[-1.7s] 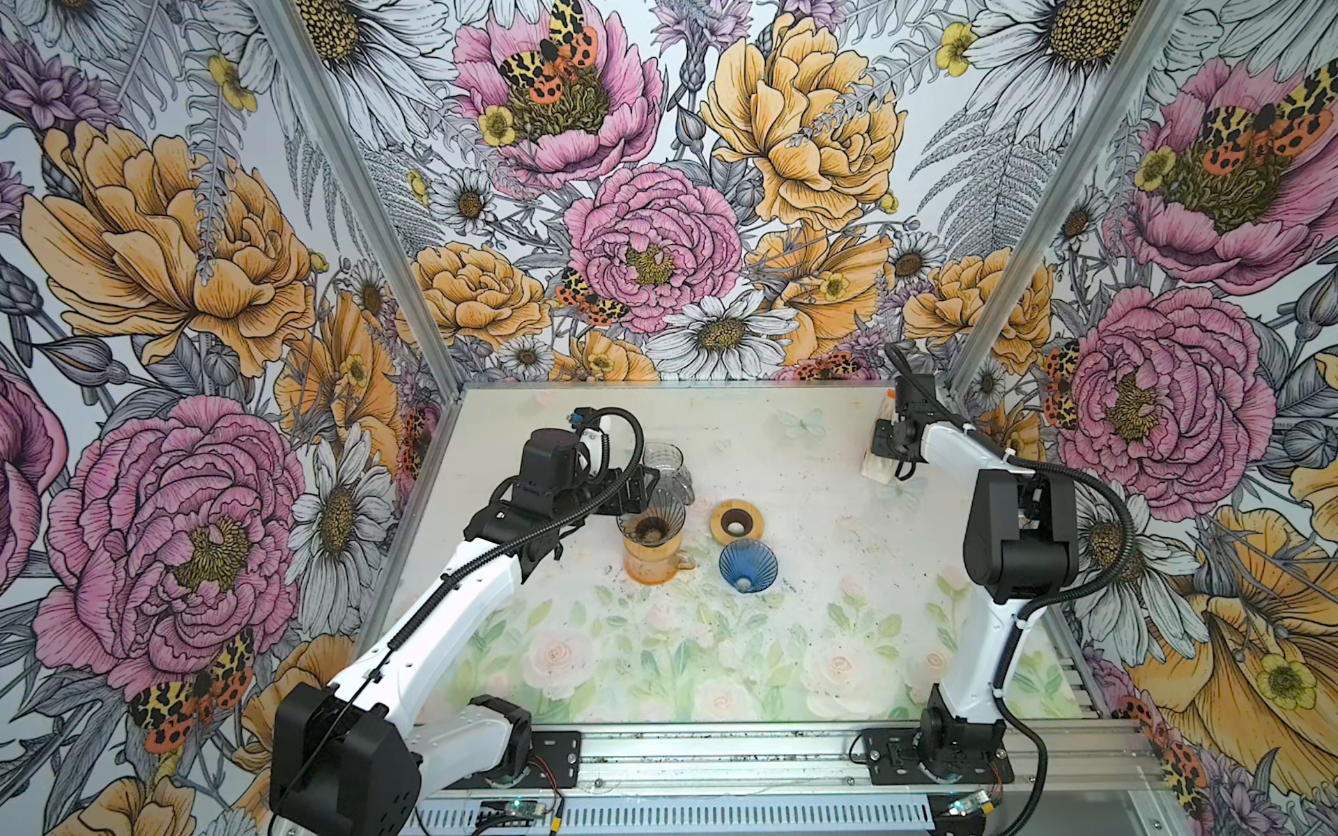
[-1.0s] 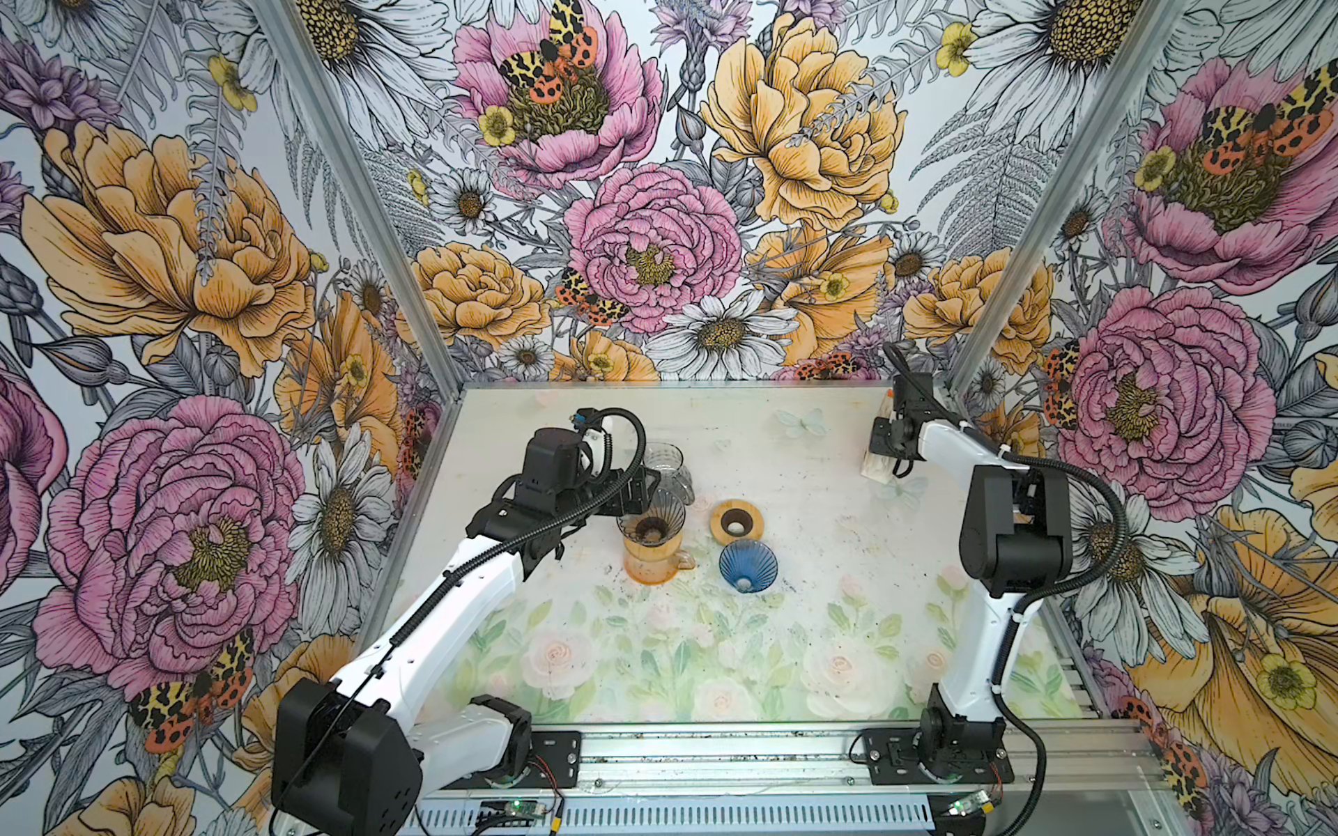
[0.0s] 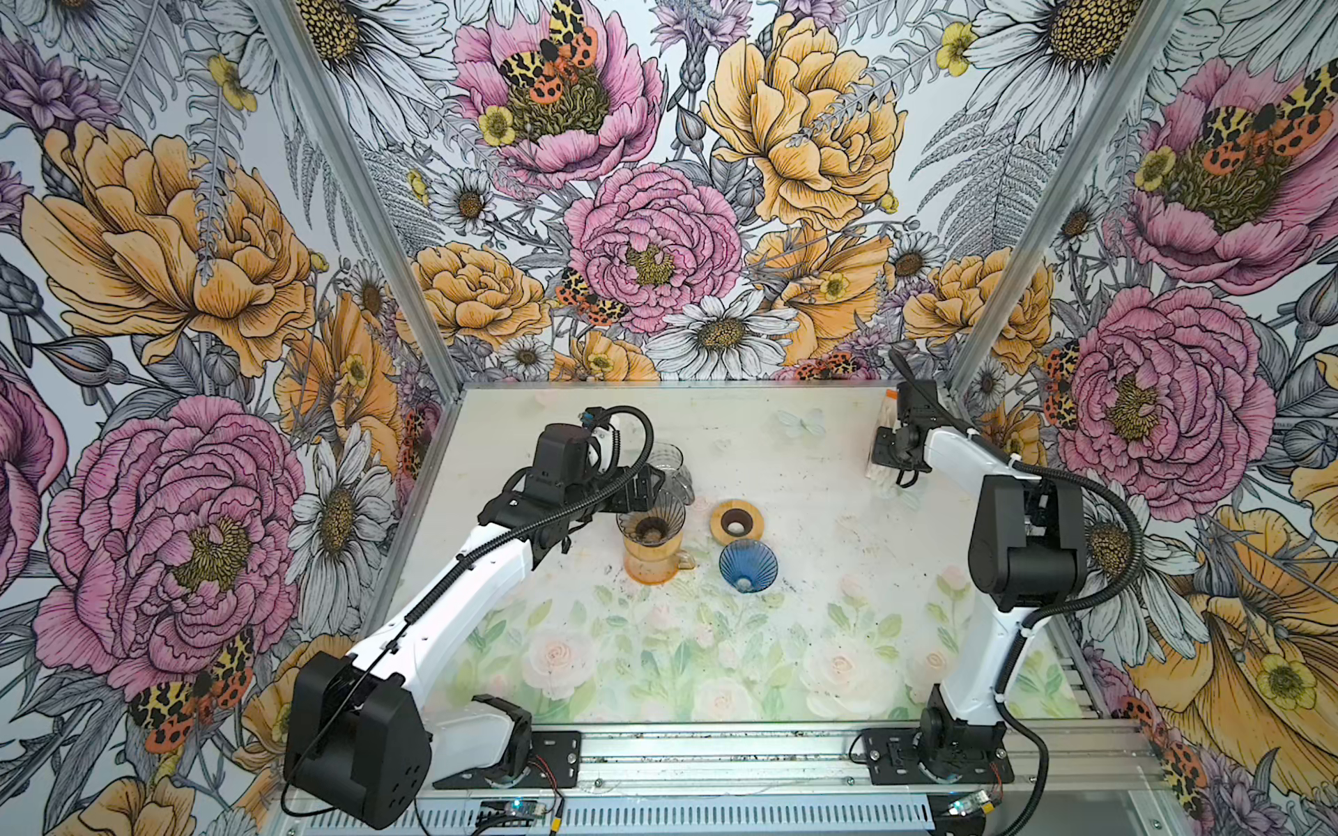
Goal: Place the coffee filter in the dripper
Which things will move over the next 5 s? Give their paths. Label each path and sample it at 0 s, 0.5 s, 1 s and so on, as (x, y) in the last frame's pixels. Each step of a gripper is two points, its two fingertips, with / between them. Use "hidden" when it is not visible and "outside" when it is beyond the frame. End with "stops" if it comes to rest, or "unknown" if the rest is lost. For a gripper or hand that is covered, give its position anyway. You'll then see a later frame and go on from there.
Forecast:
robot's right gripper: (891, 455)/(894, 455) (893, 445)/(903, 448) (905, 450)/(916, 453) (900, 467)/(909, 470) (902, 467)/(903, 467) (905, 462)/(906, 462) (901, 461)/(906, 463) (897, 474)/(900, 475) (898, 474)/(899, 474) (902, 464)/(903, 464) (902, 481)/(903, 481)

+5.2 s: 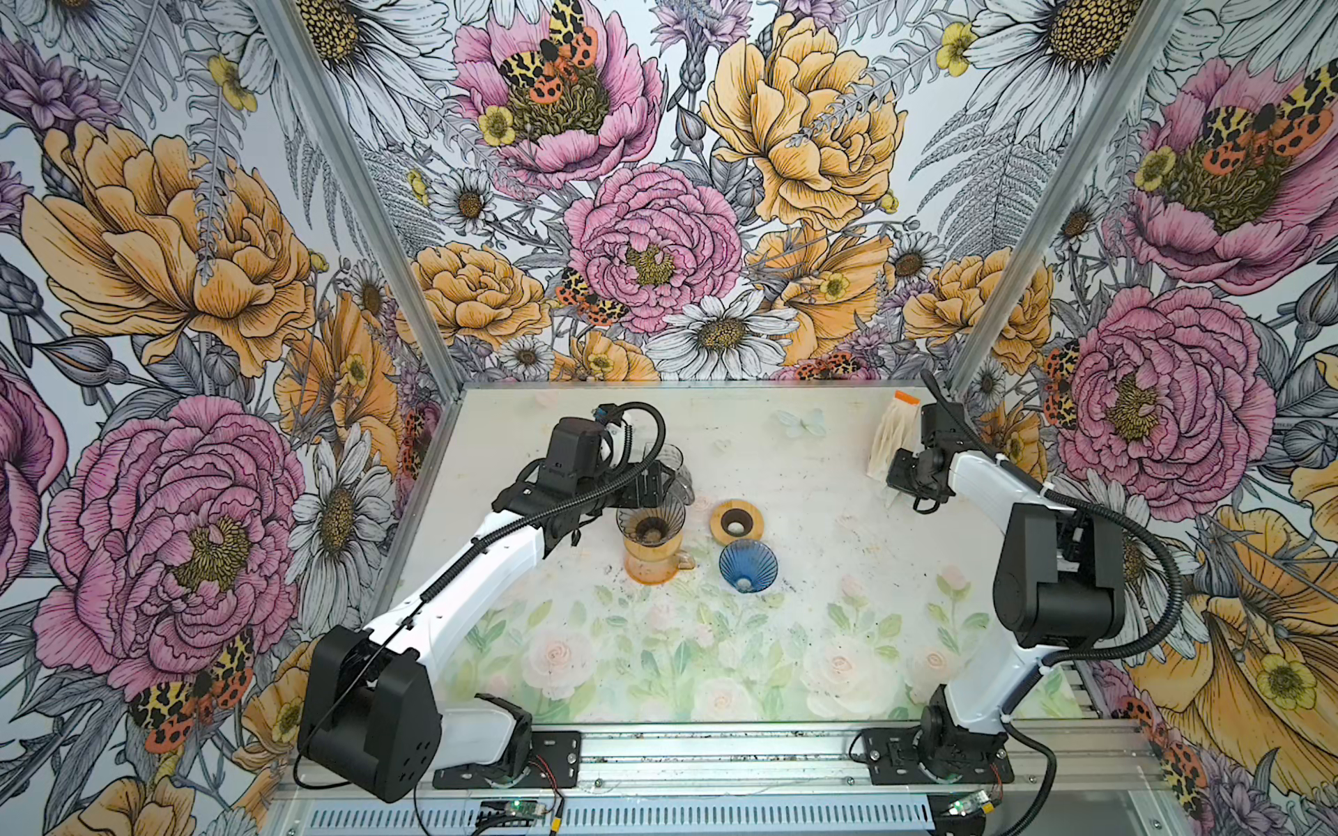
white paper coffee filter: (895, 460) (895, 465) (898, 470) (908, 476) (885, 433) (798, 412) (721, 440) (694, 475) (672, 492) (664, 498) (663, 504)
robot's left gripper: (627, 475)/(674, 476) (627, 475)/(674, 476) (628, 476)/(675, 477) (631, 473)/(677, 474) (630, 471)/(677, 473) (605, 458)/(654, 459) (577, 464)/(628, 463) (575, 466)/(626, 465) (577, 472)/(627, 471) (585, 475)/(635, 475) (589, 479)/(638, 477)
robot's right gripper: (900, 481)/(905, 483) (902, 476)/(909, 479) (906, 477)/(906, 477) (919, 473)/(920, 473) (911, 443)/(913, 443) (808, 406)/(809, 406) (724, 441)/(725, 441) (703, 487)/(704, 486) (687, 496)/(687, 496) (668, 500)/(676, 498) (654, 501)/(665, 498)

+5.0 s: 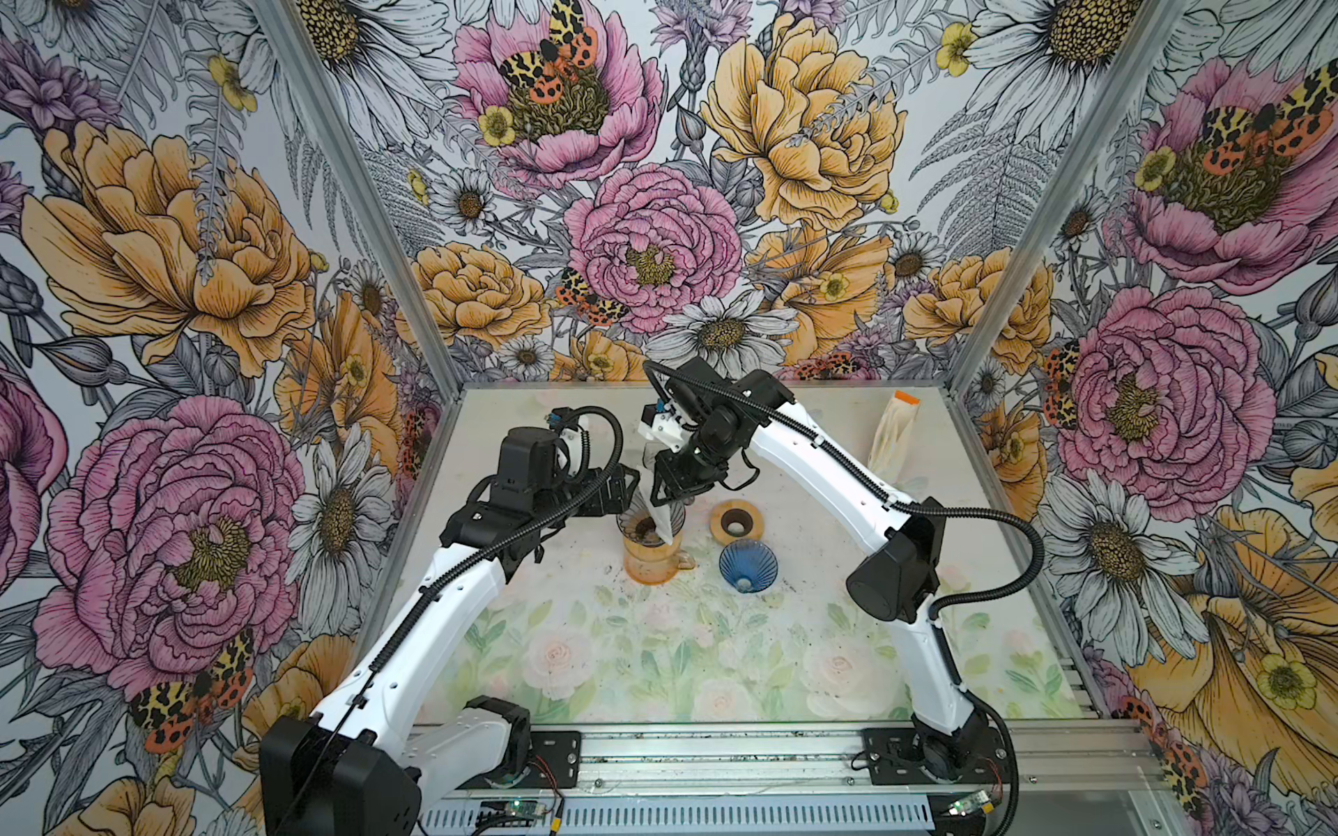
robot's left gripper: (589, 479)/(638, 477) (602, 489)/(650, 485) (601, 497)/(649, 493) (599, 503)/(647, 498) (588, 501)/(637, 498) (589, 506)/(638, 504) (590, 509)/(638, 506) (583, 510)/(630, 507) (581, 507)/(627, 504) (600, 507)/(639, 505) (602, 508)/(637, 507)

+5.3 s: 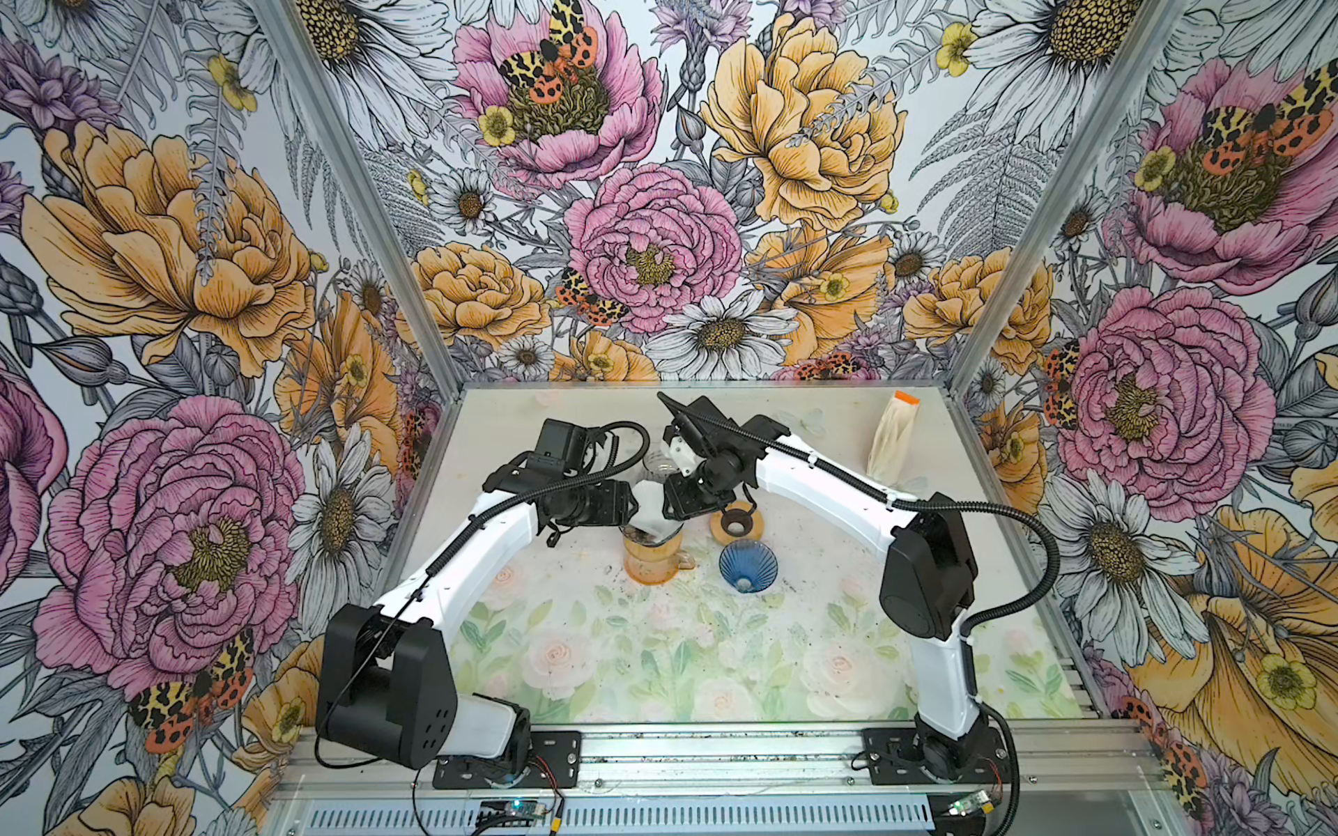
robot's left gripper: (603, 509)/(637, 508) (604, 512)/(637, 511) (605, 514)/(637, 513) (605, 515)/(637, 513) (604, 504)/(638, 503) (599, 507)/(632, 506) (596, 511)/(629, 510) (596, 513)/(628, 511) (595, 511)/(629, 509) (590, 490)/(629, 489) (561, 484)/(611, 478)
robot's right gripper: (665, 515)/(685, 509) (665, 515)/(685, 509) (665, 517)/(685, 511) (664, 519)/(685, 514) (661, 517)/(682, 512) (669, 507)/(691, 501) (672, 512)/(694, 506) (669, 517)/(691, 511) (662, 508)/(684, 503) (670, 484)/(693, 478) (750, 467)/(770, 471)

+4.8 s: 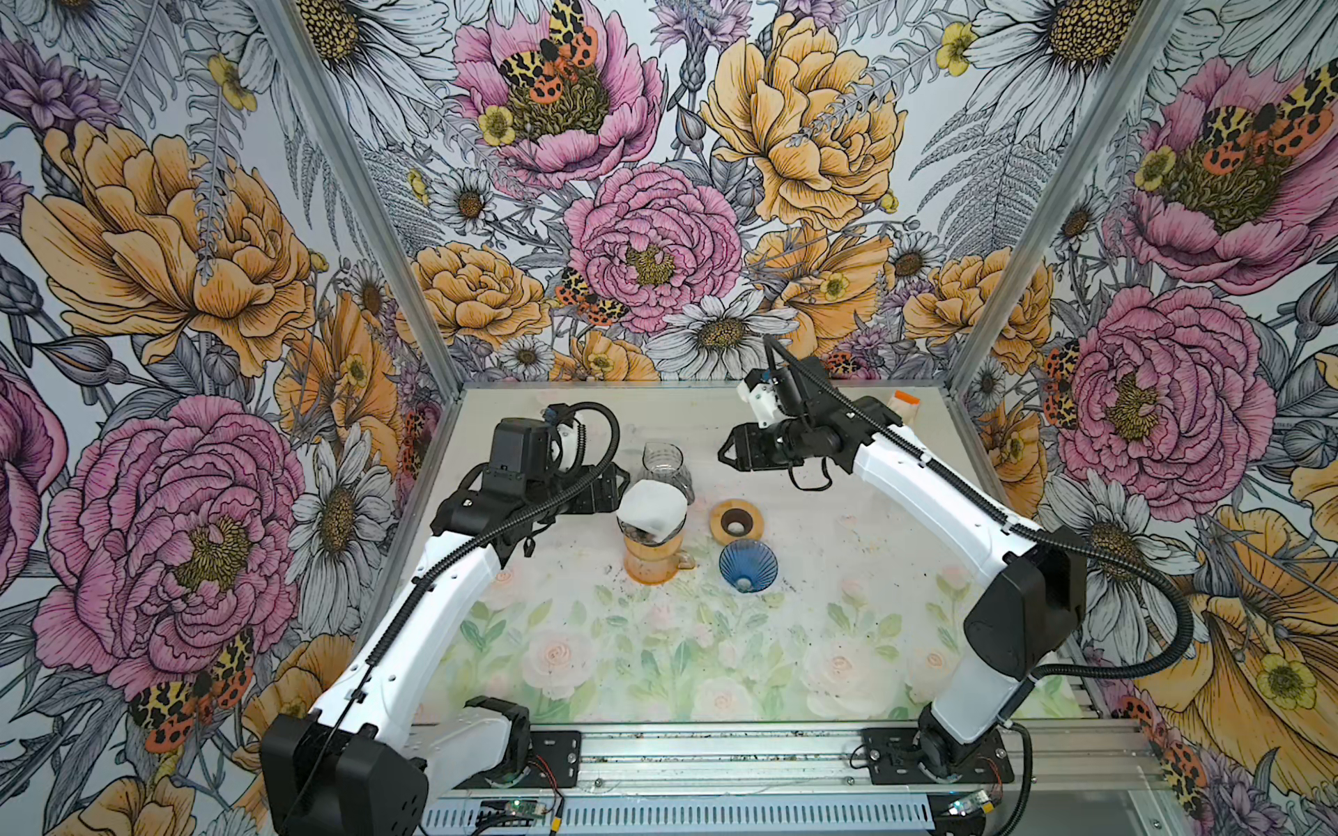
wooden ring holder: (736, 522) (736, 522) (736, 522) (736, 522) (735, 522) (734, 522) (733, 520) (733, 509) (718, 465) (686, 432) (668, 445)
robot's left gripper: (579, 480)/(627, 478) (551, 490)/(600, 480) (553, 489)/(601, 478) (555, 492)/(603, 480) (564, 492)/(612, 482) (566, 490)/(614, 480) (569, 489)/(616, 479) (570, 487)/(617, 477) (575, 477)/(623, 468) stops
robot's right gripper: (720, 457)/(741, 456) (761, 486)/(778, 494) (756, 508)/(771, 519) (748, 513)/(760, 524) (743, 511)/(753, 522) (738, 518)/(747, 527) (740, 519)/(746, 524) (744, 504)/(747, 507) (740, 448)/(743, 451) (692, 425)/(695, 427) (676, 431)/(679, 434)

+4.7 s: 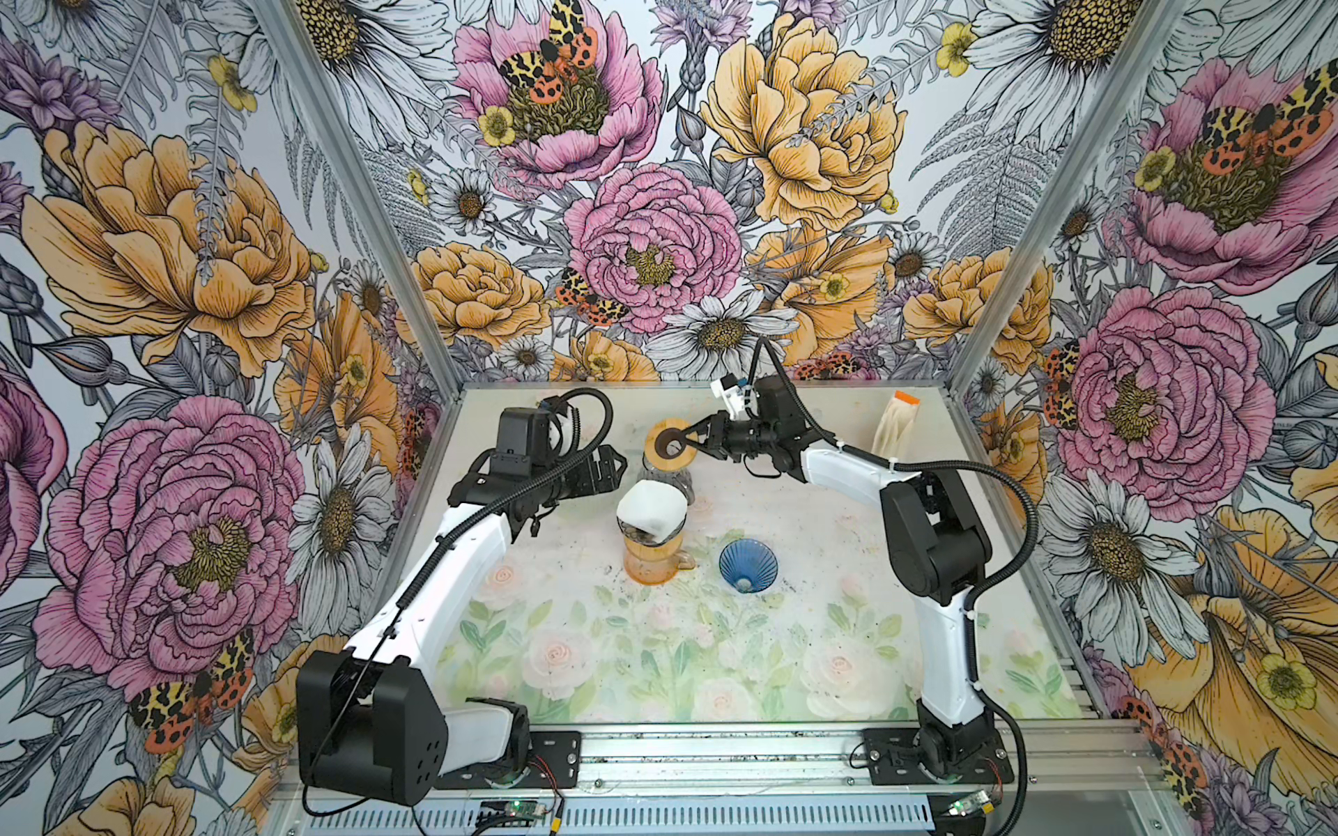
robot's right gripper: (680, 434)/(683, 437) (675, 433)/(678, 436) (668, 440)/(671, 443) (668, 439)/(673, 443) (676, 444)/(681, 449) (685, 439)/(692, 444) (709, 438)/(721, 443) (757, 493)/(777, 493) (767, 550)/(788, 549) (760, 557)/(778, 556) (757, 559)/(770, 558)

